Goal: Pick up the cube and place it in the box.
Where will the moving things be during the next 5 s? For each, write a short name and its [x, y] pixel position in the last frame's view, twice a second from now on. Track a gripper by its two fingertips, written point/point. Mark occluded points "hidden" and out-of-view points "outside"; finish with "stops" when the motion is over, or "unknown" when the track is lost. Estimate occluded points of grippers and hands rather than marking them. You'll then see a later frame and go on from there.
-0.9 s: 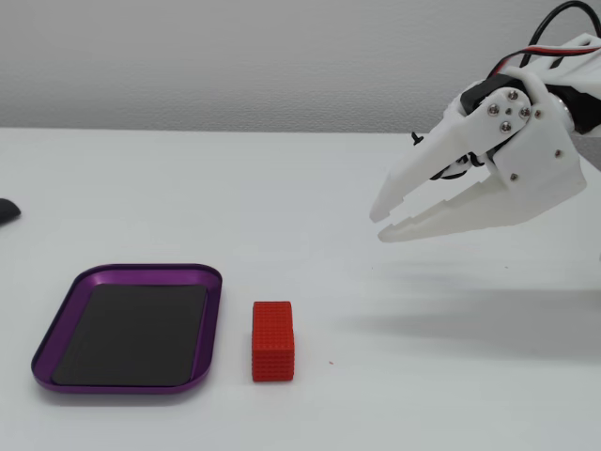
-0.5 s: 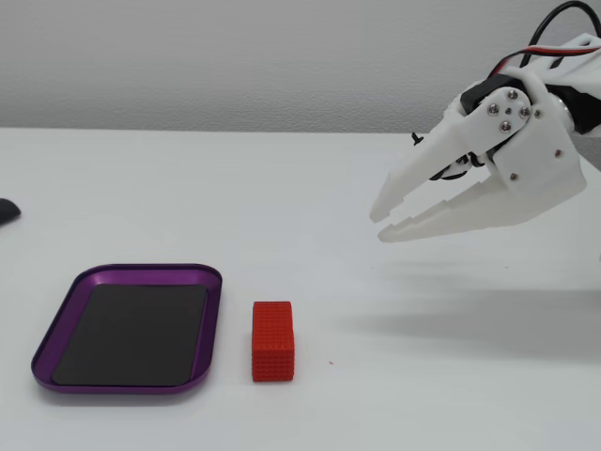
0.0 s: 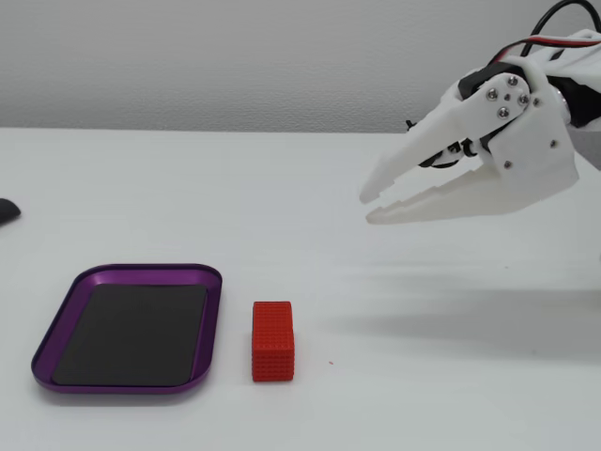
red block: [272, 341] [272, 341] [272, 341] [272, 341] [274, 341] [283, 340] [288, 320] [246, 235] [171, 202] [160, 287] [104, 302]
white robot gripper: [363, 201]/[368, 219] [279, 182]/[328, 217] [225, 210]/[310, 248] [237, 295]/[335, 317] [241, 318]/[334, 340] [247, 343]/[331, 359] [255, 334]/[315, 339] [211, 244]/[265, 261] [138, 204]/[183, 234] [136, 283]/[184, 307] [111, 262]/[168, 294]

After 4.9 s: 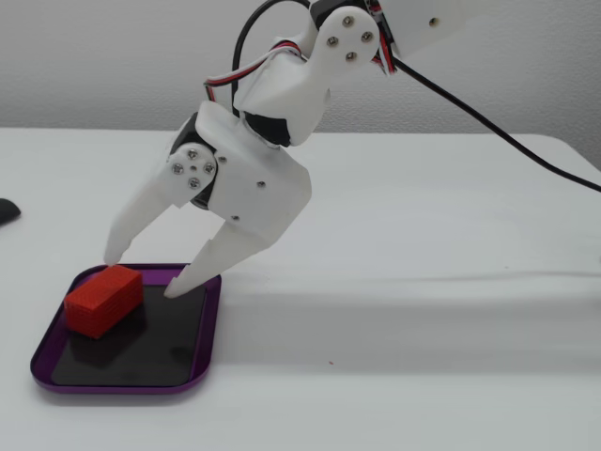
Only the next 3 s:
white robot gripper: [111, 262]/[168, 294] outside outside [329, 166]/[365, 226] [369, 210]/[377, 230] stops

